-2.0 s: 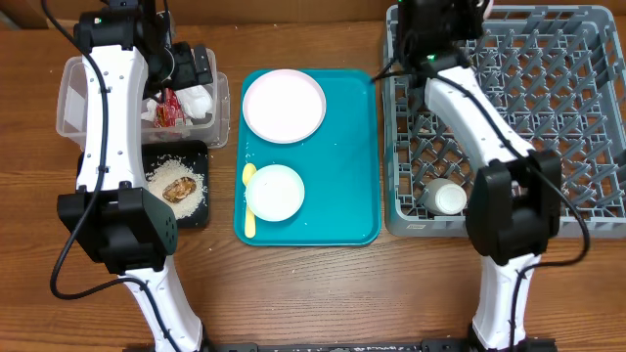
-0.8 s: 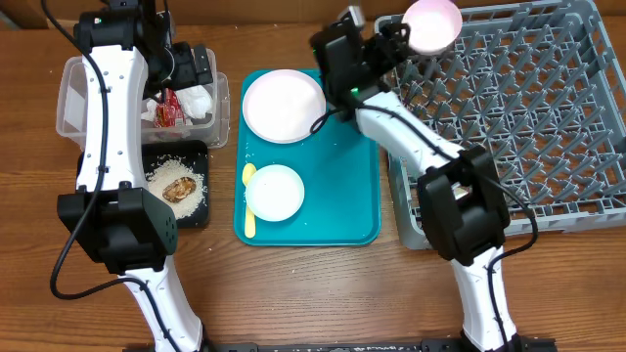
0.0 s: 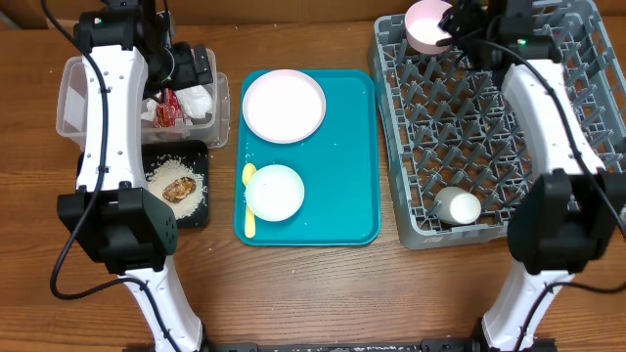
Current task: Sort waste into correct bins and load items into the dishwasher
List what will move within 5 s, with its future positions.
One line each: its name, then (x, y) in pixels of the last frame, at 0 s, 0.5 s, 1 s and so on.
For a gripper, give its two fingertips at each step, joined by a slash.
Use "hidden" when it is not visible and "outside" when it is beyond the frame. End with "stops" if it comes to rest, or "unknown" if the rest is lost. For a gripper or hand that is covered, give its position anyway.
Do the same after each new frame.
pink bowl: (431, 26) (432, 26) (431, 27) (448, 18) (477, 7) (462, 26) (456, 37) (423, 72) (422, 79) stops
white bowl: (275, 193) (275, 193) (275, 193) (275, 193) (275, 193) (275, 193) (275, 193) (275, 193) (275, 193) (275, 193) (300, 172)
robot's right gripper: (442, 18)/(463, 41) (433, 39)/(445, 54) (446, 47)/(446, 48) (497, 36)/(497, 36) (485, 25)/(485, 25) (474, 43)/(474, 43) (469, 49)/(469, 49) (393, 66)/(412, 61) (342, 117)/(366, 106) (291, 175)/(304, 171) (314, 184)/(314, 184)

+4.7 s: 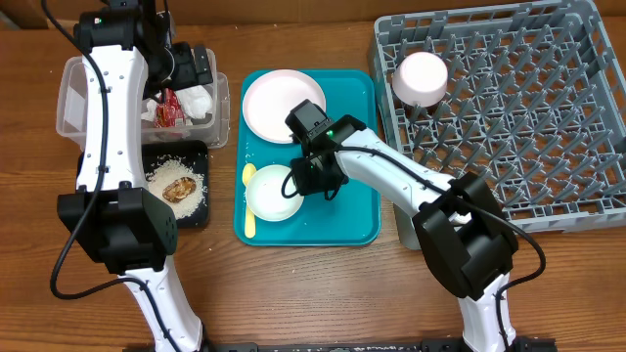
white bowl: (275, 193) (317, 158) (406, 108) (491, 66) (482, 90) (468, 104) (444, 134) (434, 145) stops
pink plate: (284, 106) (284, 106) (284, 106) (284, 106) (284, 106) (284, 106) (284, 106) (284, 106) (284, 106) (285, 113) (286, 123)
robot's right gripper: (301, 188)/(315, 185) (329, 180)/(329, 180) (510, 79)/(510, 79) (504, 91)/(504, 91) (496, 119)/(496, 119) (491, 122)/(491, 122) (434, 136)/(453, 140) (374, 118)/(409, 123) (306, 91)/(340, 93) (314, 119)/(327, 121) (325, 129)/(326, 129)

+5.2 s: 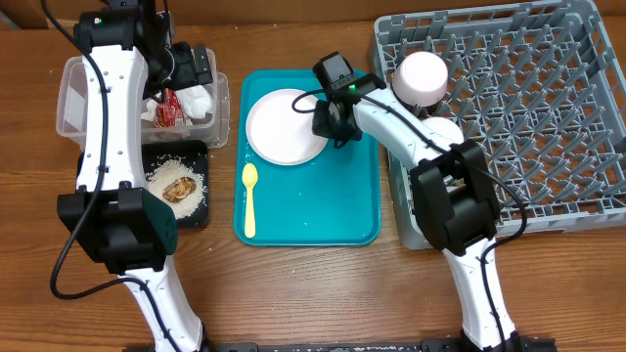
pink plate: (287, 127) (337, 82) (499, 15) (520, 30) (509, 60) (500, 71) (495, 76) stops
yellow spoon: (249, 199) (249, 199) (249, 199) (249, 199) (249, 199) (249, 199) (249, 199) (250, 199) (251, 199) (255, 199) (270, 198)
robot's right gripper: (332, 131)/(332, 131) (393, 81)/(393, 81) (536, 50)/(536, 50) (553, 71)/(554, 71) (540, 83)/(549, 89) (498, 63)/(529, 74) (294, 140)/(318, 137) (261, 183)/(279, 179) (250, 204)/(269, 196) (252, 198)/(267, 191) (270, 208)/(273, 206)

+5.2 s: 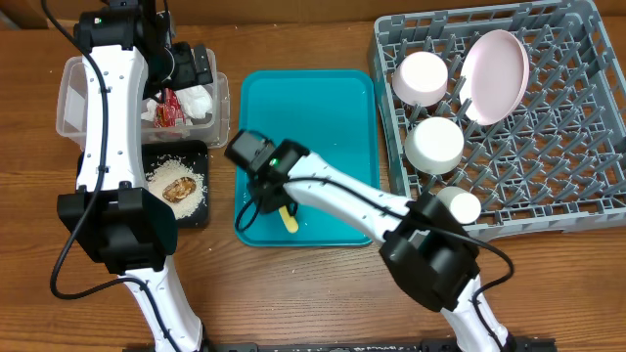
yellow spoon: (277, 198) (391, 110) (515, 148) (494, 161) stops
robot's left gripper: (162, 91)/(209, 78) (162, 91)/(209, 78) (162, 91)/(209, 78) (162, 91)/(209, 78) (162, 91)/(209, 78) (162, 91)/(209, 77) (162, 91)/(209, 77) (162, 91)/(209, 77) (167, 85)/(215, 73) (205, 164)/(262, 168) (172, 161)/(229, 167)
robot's right gripper: (277, 195)/(280, 193) (439, 85)/(443, 86) (514, 123)/(530, 161) (515, 94)/(557, 138) (568, 181)/outside (515, 175)/(558, 194) (490, 189)/(529, 204) stops

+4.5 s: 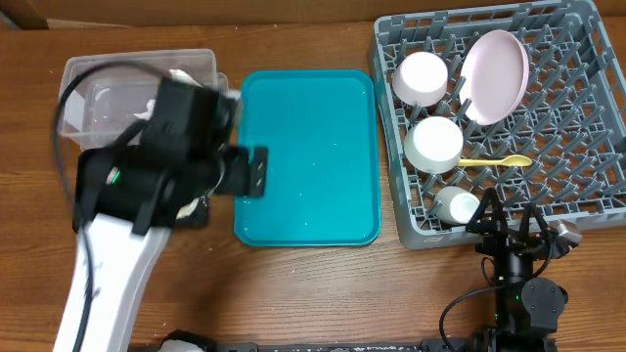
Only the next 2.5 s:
robot's left gripper: (205, 164)/(262, 168) (172, 161)/(229, 167) (166, 202)/(220, 203) stops

